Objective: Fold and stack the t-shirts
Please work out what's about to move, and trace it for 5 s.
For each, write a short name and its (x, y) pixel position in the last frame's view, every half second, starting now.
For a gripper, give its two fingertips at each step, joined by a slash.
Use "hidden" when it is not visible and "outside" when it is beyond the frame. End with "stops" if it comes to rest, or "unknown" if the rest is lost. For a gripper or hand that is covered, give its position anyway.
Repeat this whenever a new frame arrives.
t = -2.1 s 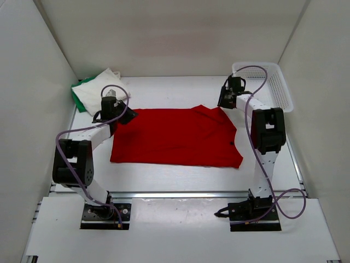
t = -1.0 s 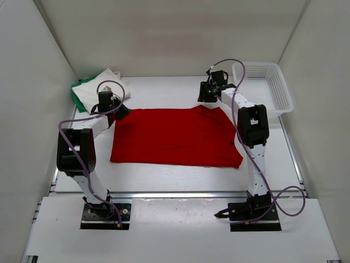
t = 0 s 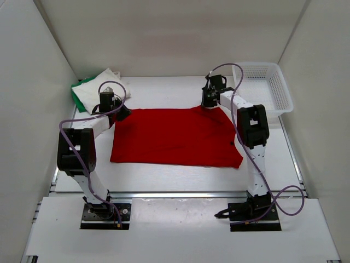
robot's left gripper: (131, 113)/(131, 112) (130, 113)/(131, 112) (124, 111)/(125, 110) (117, 114)/(121, 110) (113, 111)/(118, 107) (115, 110)/(120, 107) (120, 111)/(120, 111) (113, 109)/(119, 105) (117, 110)/(120, 108) stops
robot's right gripper: (201, 106)/(202, 106) (194, 90)/(196, 90) (205, 93)/(208, 93) (212, 95)/(218, 95) (211, 96)/(212, 97) (208, 95)/(209, 95) (206, 95)/(208, 95) (205, 96)/(206, 96) (205, 95)/(206, 95) (206, 92)/(207, 92) (206, 89)/(208, 89)

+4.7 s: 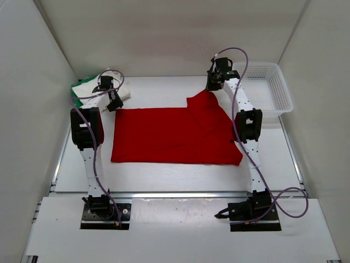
red t-shirt: (178, 134) (178, 134) (177, 135) (176, 138) (176, 143) (178, 147) stops
robot's left gripper: (116, 109)/(121, 107) (118, 109)/(118, 109) (118, 104)/(118, 104) (118, 110)/(118, 110) (115, 114)/(115, 114) (116, 134)/(116, 134) (120, 121)/(122, 119) (139, 135)/(141, 134) (135, 135)/(136, 134) (139, 126)/(140, 124) (154, 138)/(155, 137)
robot's right gripper: (206, 90)/(207, 90) (206, 89)/(208, 89) (211, 86)/(213, 86) (219, 117)/(220, 117) (229, 134)/(231, 134) (230, 159)/(232, 160) (219, 144)/(221, 144) (206, 141)/(212, 141) (204, 154)/(205, 154) (202, 152)/(205, 152) (205, 161)/(207, 162)

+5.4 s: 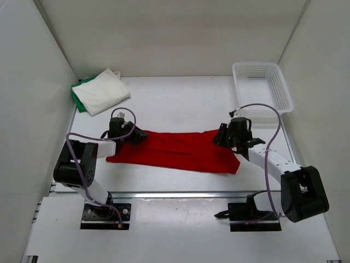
red t-shirt: (177, 150) (176, 150) (176, 150) (176, 150) (176, 150) (177, 149) (177, 149) (176, 148) (174, 144) (166, 128) (163, 124)
robot's left gripper: (147, 136)/(148, 134) (136, 132)/(137, 130) (129, 131)/(130, 129) (128, 131)/(129, 130) (125, 131)/(126, 129) (123, 129)/(124, 128) (132, 129)/(133, 127) (125, 140)/(126, 138) (149, 124)/(151, 122) (145, 131)/(149, 129) (140, 138)/(142, 137)
robot's right gripper: (212, 141)/(217, 142) (229, 133)/(233, 135) (233, 132)/(234, 132) (228, 128)/(232, 130) (230, 131)/(231, 132) (234, 133)/(237, 135) (219, 135)/(220, 135) (215, 153)/(216, 154) (206, 141)/(207, 142) (182, 99)/(187, 99) (159, 136)/(164, 135)

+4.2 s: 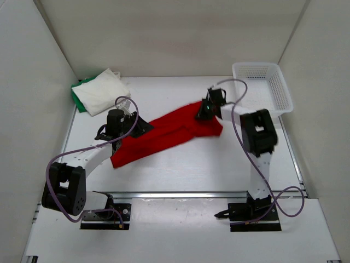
red t-shirt: (168, 131) (165, 127) (162, 122) (169, 123) (182, 129) (181, 126) (180, 124) (179, 124) (179, 126) (178, 130) (177, 126)
robot's left gripper: (151, 128)/(153, 127) (143, 136)/(145, 135) (140, 138)/(141, 138) (143, 141)/(145, 140) (148, 158)/(153, 157) (148, 166)/(154, 165) (151, 169)/(157, 168) (153, 166)/(159, 165) (158, 167)/(159, 167) (159, 174)/(159, 174) (156, 156)/(156, 156)
robot's right gripper: (195, 118)/(196, 118) (176, 103)/(182, 103) (159, 140)/(165, 139) (176, 139)/(177, 139) (205, 120)/(212, 122) (201, 104)/(202, 104) (192, 95)/(199, 96) (201, 148)/(205, 148) (197, 168)/(200, 169) (198, 173)/(199, 174) (202, 157)/(203, 158)

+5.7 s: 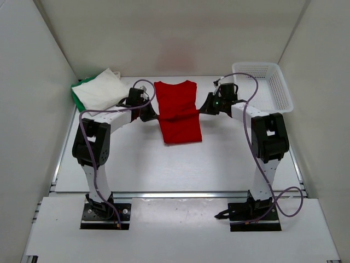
red t-shirt: (178, 112) (178, 111) (178, 111) (176, 117) (175, 118) (175, 120) (173, 139) (174, 133) (172, 119) (170, 112) (173, 109)
robot's left gripper: (158, 117)/(158, 117) (158, 108)/(161, 106) (173, 129)/(175, 128) (162, 146)/(165, 144) (152, 148)/(159, 144) (157, 146)/(157, 145) (156, 163)/(156, 163) (155, 137)/(155, 137) (151, 112)/(151, 112) (142, 105)/(147, 101) (146, 124)/(155, 116)
robot's right gripper: (199, 111)/(200, 111) (198, 107)/(201, 108) (187, 112)/(188, 112) (192, 139)/(193, 140) (193, 148)/(198, 149) (191, 147)/(192, 147) (192, 165)/(193, 165) (191, 130)/(192, 130) (187, 104)/(188, 105) (181, 90)/(185, 92) (183, 104)/(189, 105)

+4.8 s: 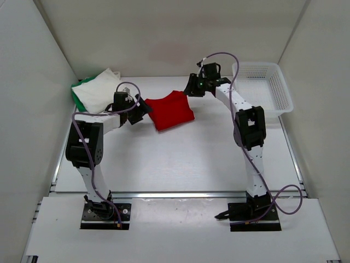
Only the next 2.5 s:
red t-shirt: (171, 111) (175, 107) (165, 94) (125, 76) (107, 93) (107, 93)
robot's left gripper: (143, 118)/(152, 110) (154, 119)/(158, 116) (169, 87)/(169, 87) (96, 88)/(102, 77) (99, 110)/(105, 97) (149, 135)/(162, 131)
robot's right gripper: (183, 94)/(188, 96) (184, 106)/(190, 107) (192, 137)/(197, 138) (193, 143)/(198, 144) (192, 155)/(200, 156) (183, 163)/(195, 160)

